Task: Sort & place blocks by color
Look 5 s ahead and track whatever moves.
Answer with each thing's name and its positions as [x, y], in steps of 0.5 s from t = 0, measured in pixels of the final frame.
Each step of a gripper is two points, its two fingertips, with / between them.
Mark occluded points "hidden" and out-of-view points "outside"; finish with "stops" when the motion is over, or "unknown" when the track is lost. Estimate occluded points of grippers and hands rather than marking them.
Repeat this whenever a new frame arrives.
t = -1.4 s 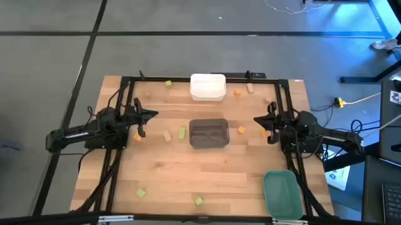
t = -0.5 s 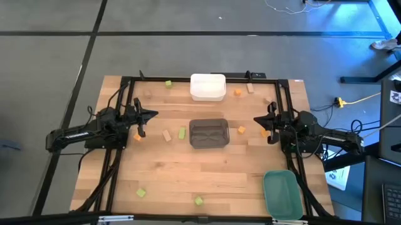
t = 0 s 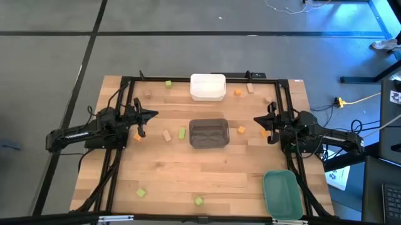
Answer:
robot's left gripper: [158, 113]/[158, 113] [158, 113]/[158, 113] [158, 113]/[158, 113] [153, 109]/[153, 109] [152, 107]/[152, 107] [157, 111]/[157, 111] [155, 112]/[159, 114] [153, 117]/[157, 119] [139, 123]/[145, 126] [138, 130]/[143, 133] [137, 129]/[142, 132]

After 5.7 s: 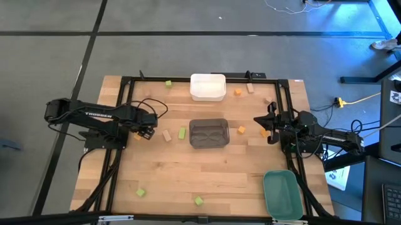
long orange block: [139, 134] [139, 134] [139, 134] [139, 134] [139, 134] hidden hidden hidden hidden hidden [200, 137]
robot's left gripper: [136, 128]/[142, 131] [136, 126]/[142, 130] [136, 129]/[142, 132] [136, 132]/[141, 135] [139, 134]/[143, 135] [157, 123]/[160, 126] [184, 113]/[187, 116] [201, 125]/[204, 128] [202, 132]/[204, 136] [204, 131]/[207, 135] [205, 120]/[209, 125]
robot's right gripper: [254, 119]/[254, 118] [254, 119]/[254, 118] [254, 119]/[254, 118] [254, 119]/[254, 118] [254, 119]/[254, 118] [254, 119]/[254, 118] [255, 118]/[255, 118] [259, 119]/[259, 118] [258, 118]/[258, 117] [258, 118]/[258, 117] [264, 114]/[264, 114]

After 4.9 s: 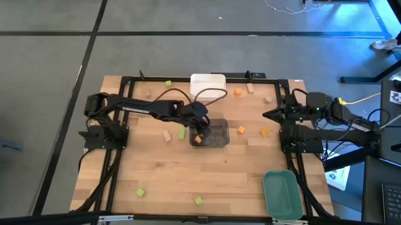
robot's left gripper: [206, 123]/[209, 127] [197, 113]/[200, 118] [190, 112]/[192, 118] stops
robot's right gripper: [262, 115]/[262, 115] [266, 120]/[266, 120] [257, 121]/[260, 118] [247, 125]/[250, 121] [240, 128]/[243, 123] [243, 132]/[245, 128] [241, 132]/[244, 127] [240, 131]/[243, 126] [240, 132]/[243, 127] [240, 135]/[243, 131] [238, 136]/[240, 132]

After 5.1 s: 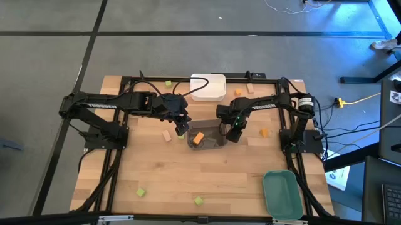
robot's left gripper: [188, 113]/[191, 119] [188, 113]/[191, 119] [188, 112]/[191, 118] [182, 115]/[185, 121] [181, 115]/[183, 121] [179, 116]/[182, 122] [165, 119]/[170, 124] [153, 131]/[160, 132] [163, 133]/[169, 132] [163, 134]/[169, 132] [163, 138]/[169, 136]
robot's right gripper: [238, 136]/[240, 132] [239, 131]/[241, 127] [221, 129]/[223, 125] [217, 137]/[219, 132] [215, 139]/[217, 133] [223, 139]/[225, 133] [222, 129]/[225, 122] [221, 109]/[224, 101] [235, 98]/[238, 89] [248, 114]/[246, 105] [245, 113]/[243, 104]

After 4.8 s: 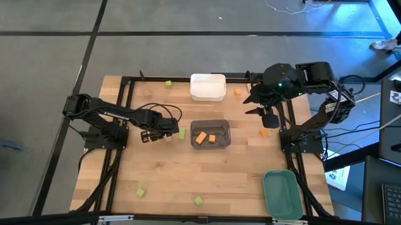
long tan wooden block: [167, 136] [167, 136] hidden hidden hidden hidden hidden hidden hidden [202, 84] hidden
robot's left gripper: [163, 137]/[169, 135] [164, 139]/[170, 137] [164, 137]/[170, 134] [163, 137]/[169, 136] [161, 139]/[167, 138] [163, 138]/[165, 138] [175, 124]/[177, 125] [187, 97]/[188, 98] [196, 88]/[197, 89] [202, 86]/[203, 87] [197, 85]/[198, 87]
robot's right gripper: [246, 113]/[244, 104] [244, 113]/[242, 103] [244, 113]/[242, 103] [243, 112]/[242, 103] [243, 112]/[242, 103] [243, 112]/[242, 103] [243, 112]/[242, 103] [241, 111]/[238, 101] [238, 83]/[242, 74] stops

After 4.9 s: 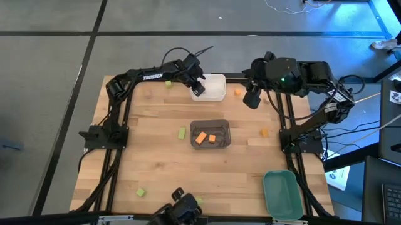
robot's left gripper: [199, 86]/[201, 88] [178, 82]/[180, 84] [170, 95]/[172, 97] stops
robot's right gripper: [238, 81]/[243, 72] [235, 93]/[237, 84] [233, 99]/[235, 90] [245, 95]/[252, 91] [263, 108]/[270, 106] [274, 119]/[281, 118] [265, 125]/[272, 123] [266, 127]/[272, 125] [263, 128]/[268, 125] [262, 129]/[270, 125] [263, 133]/[270, 128]

